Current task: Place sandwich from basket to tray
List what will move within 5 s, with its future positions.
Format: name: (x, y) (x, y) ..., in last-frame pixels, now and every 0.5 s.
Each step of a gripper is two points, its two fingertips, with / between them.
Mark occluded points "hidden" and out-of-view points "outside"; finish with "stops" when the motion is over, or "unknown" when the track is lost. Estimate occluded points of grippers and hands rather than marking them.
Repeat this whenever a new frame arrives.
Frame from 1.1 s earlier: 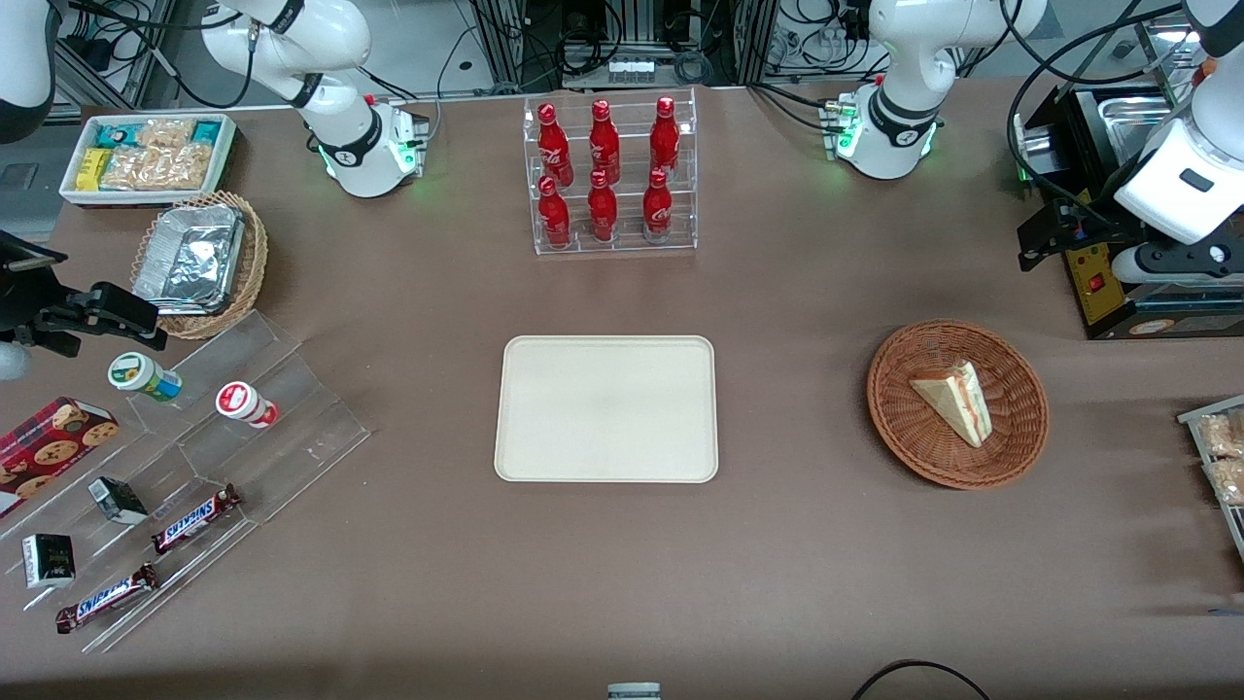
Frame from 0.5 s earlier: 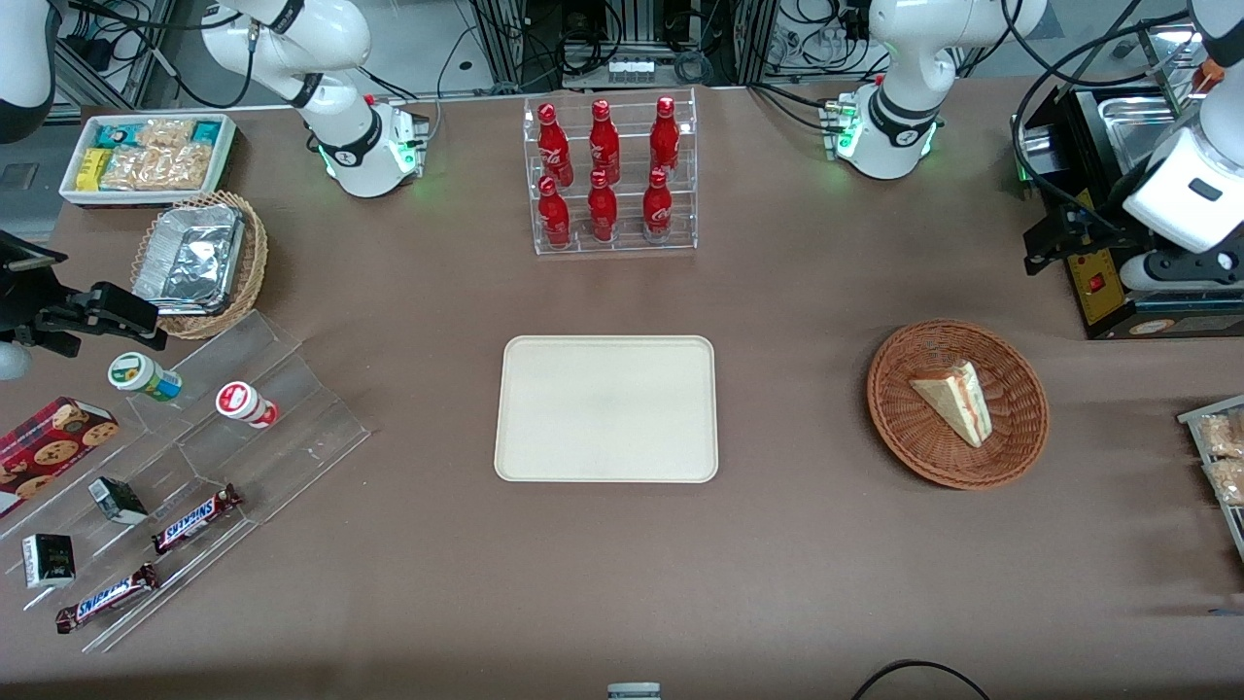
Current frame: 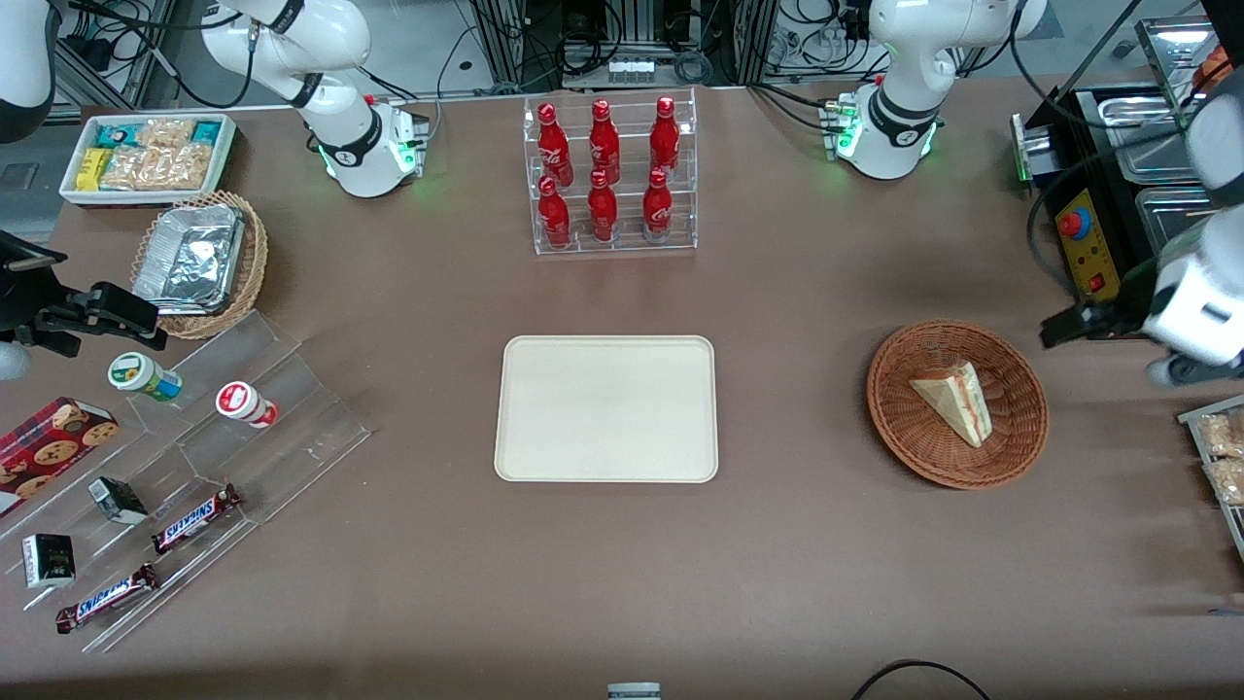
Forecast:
triangular sandwich: (956, 401) (956, 401) (956, 401) (956, 401) (942, 396) (911, 386) (860, 381) (801, 385) hidden hidden hidden
gripper: (1046, 341)/(1115, 326) (997, 384)/(1048, 356) (956, 415)/(992, 381) (944, 412)/(978, 378) (947, 403)/(964, 386) (940, 385)/(961, 369) (860, 380)/(882, 369) (752, 404)/(775, 398) (678, 384)/(700, 383) (666, 396)/(688, 396) (661, 400)/(692, 400)

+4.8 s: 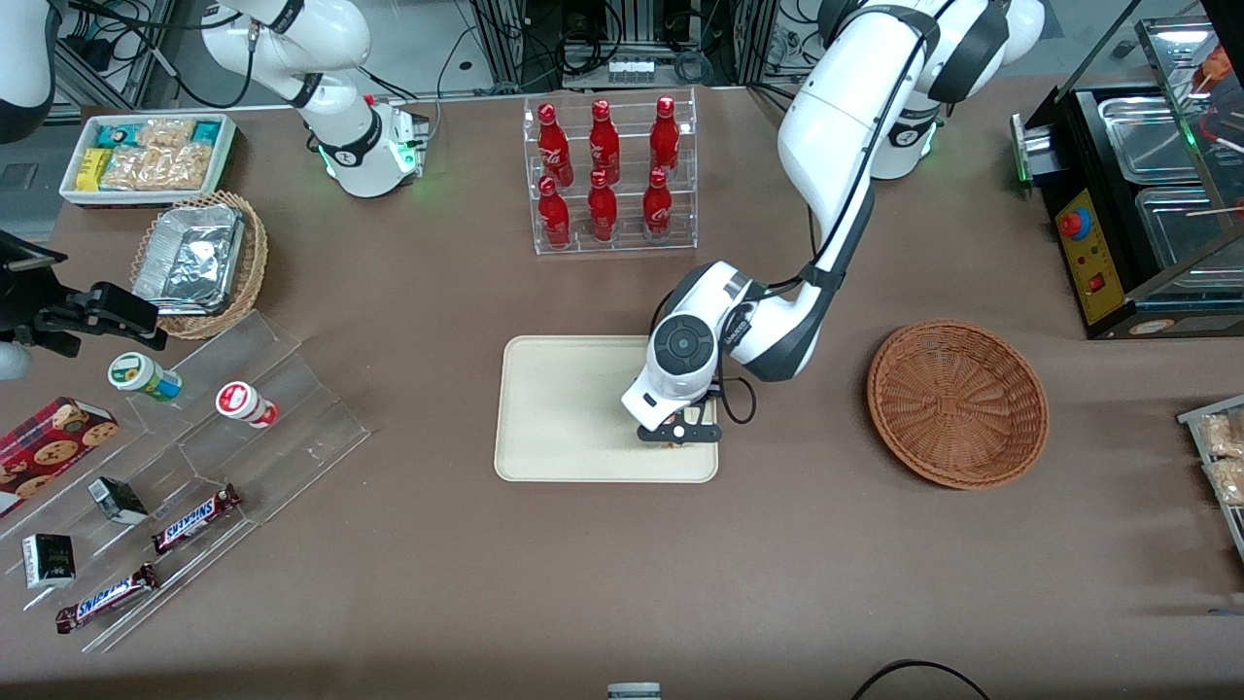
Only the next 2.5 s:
gripper: (664, 399)/(689, 399) (651, 412)/(704, 410) (741, 421)/(803, 410) (901, 414)/(966, 399) (995, 347)/(1070, 342) (1010, 294)/(1091, 294)

